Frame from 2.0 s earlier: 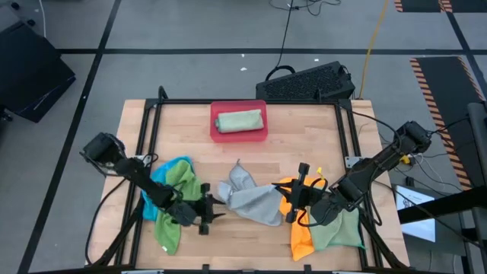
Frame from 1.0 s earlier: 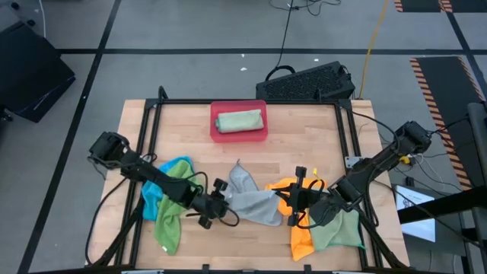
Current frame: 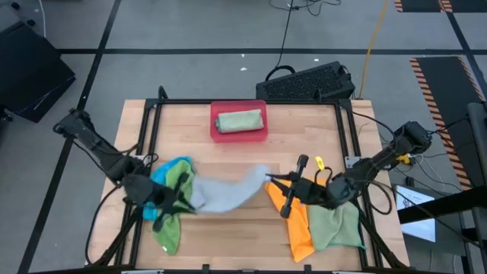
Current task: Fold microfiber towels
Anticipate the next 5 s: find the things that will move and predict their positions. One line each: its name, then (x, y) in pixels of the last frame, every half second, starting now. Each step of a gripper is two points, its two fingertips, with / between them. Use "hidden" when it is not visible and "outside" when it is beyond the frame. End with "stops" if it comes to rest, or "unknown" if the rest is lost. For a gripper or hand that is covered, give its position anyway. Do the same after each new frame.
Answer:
gray microfiber towel: (229, 192) (235, 207) (240, 205) (240, 204) (240, 204) (240, 203) (240, 203) (242, 202) (243, 201) (243, 199) (240, 180)
robot's left gripper: (199, 212)/(198, 213) (210, 176)/(210, 178) (215, 197)/(215, 200) (223, 198)/(223, 205) (234, 196)/(233, 204) (235, 193)/(234, 200) (233, 197)/(233, 197) (230, 199)/(230, 199) (225, 201)/(225, 201) (220, 181)/(220, 181) (211, 145)/(211, 145)
robot's right gripper: (266, 176)/(266, 175) (266, 175)/(266, 175) (271, 178)/(271, 178) (275, 184)/(275, 183) (275, 183)/(275, 183) (275, 183)/(275, 183) (275, 183)/(275, 183) (275, 174)/(275, 174) (277, 170)/(277, 170) (272, 163)/(272, 163) (273, 142)/(273, 142)

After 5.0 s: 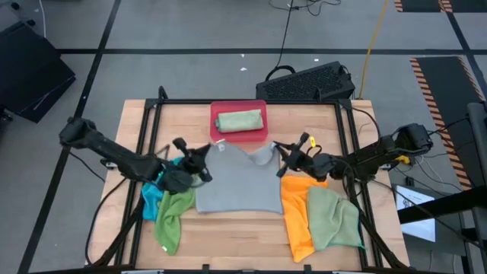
gray microfiber towel: (240, 180) (241, 184) (240, 186) (240, 186) (240, 186) (240, 186) (240, 185) (240, 185) (240, 185) (240, 185) (251, 197)
robot's left gripper: (211, 145)/(211, 145) (213, 165)/(213, 165) (208, 187)/(209, 189) (210, 184)/(210, 195) (212, 186)/(210, 196) (213, 178)/(213, 179) (218, 169)/(218, 169) (218, 169)/(218, 169) (218, 169)/(218, 169) (219, 170)/(219, 171) (224, 196)/(224, 196)
robot's right gripper: (273, 142)/(273, 142) (268, 155)/(268, 154) (268, 175)/(268, 175) (269, 176)/(269, 176) (270, 180)/(270, 180) (273, 185)/(273, 179) (278, 194)/(277, 187) (274, 194)/(274, 186) (273, 196)/(275, 185) (274, 184)/(274, 183) (281, 176)/(281, 176)

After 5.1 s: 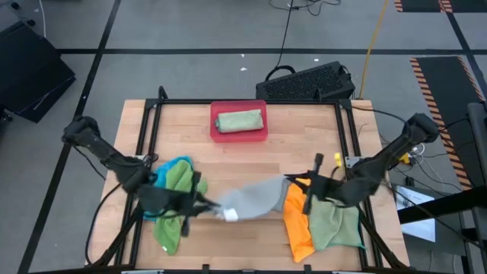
gray microfiber towel: (253, 199) (249, 221) (243, 206) (236, 180) (237, 180) (239, 175) stops
robot's left gripper: (221, 207)/(221, 208) (206, 214)/(206, 215) (207, 188)/(207, 188) (206, 151)/(206, 152) (203, 157)/(203, 157) (204, 151)/(204, 151) (208, 143)/(209, 144) (213, 141)/(213, 141) stops
robot's right gripper: (285, 175)/(285, 175) (287, 185)/(287, 184) (275, 176)/(276, 175) (268, 142)/(268, 142) (276, 145)/(276, 144) (277, 134)/(277, 134) (281, 134)/(281, 133) (283, 139)/(288, 132) (276, 161)/(280, 153) (262, 207)/(263, 197) (256, 211)/(258, 202)

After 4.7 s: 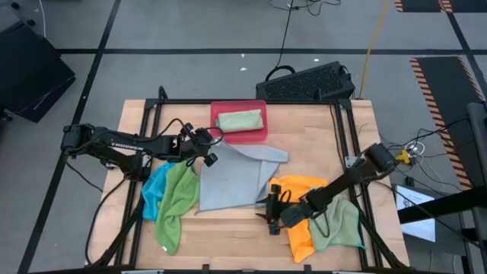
robot's right gripper: (255, 214)/(256, 204) (256, 208)/(257, 201) (256, 203)/(256, 200) (259, 199)/(259, 199) (285, 187)/(286, 186) (296, 185)/(300, 178) (287, 166)/(288, 159) (285, 160)/(285, 153) (284, 157)/(285, 151) (284, 147)/(284, 147) (285, 154)/(285, 152)

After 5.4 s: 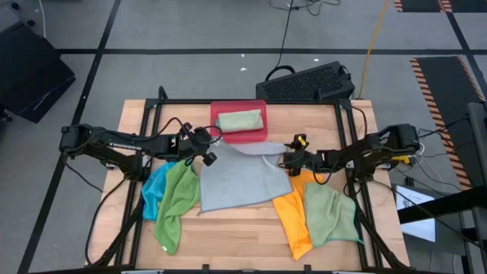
robot's left gripper: (211, 138)/(211, 138) (211, 138)/(212, 138) (209, 137)/(209, 137) (197, 131)/(197, 131) (200, 146)/(200, 146) (202, 167)/(202, 168) (203, 174)/(203, 174) (202, 174)/(203, 175) (200, 181)/(200, 182) stops
robot's right gripper: (283, 152)/(285, 144) (285, 144)/(285, 144) (282, 138)/(282, 137) (284, 128)/(284, 128) (279, 145)/(279, 145) (279, 162)/(279, 162) (282, 172)/(282, 171) (280, 173)/(280, 173) (280, 178)/(280, 178) stops

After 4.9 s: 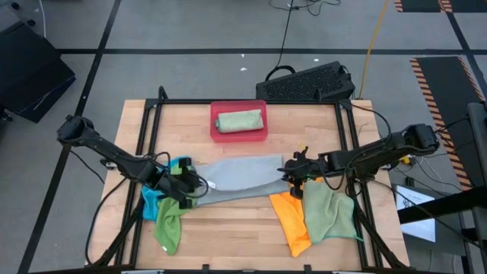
robot's left gripper: (203, 184)/(203, 184) (203, 183)/(203, 183) (206, 190)/(206, 190) (205, 192)/(205, 193) (204, 195)/(204, 195) (204, 195)/(204, 196) (201, 201)/(201, 202) (201, 200)/(200, 208) (199, 204)/(198, 207) (203, 203)/(202, 205) (197, 166)/(200, 176)
robot's right gripper: (281, 179)/(281, 179) (283, 175)/(283, 175) (284, 181)/(284, 181) (284, 184)/(284, 181) (287, 190)/(287, 184) (287, 190)/(287, 190) (287, 190)/(287, 190) (287, 190)/(287, 190) (273, 191)/(272, 191) (258, 193)/(258, 193) (258, 192)/(258, 192)

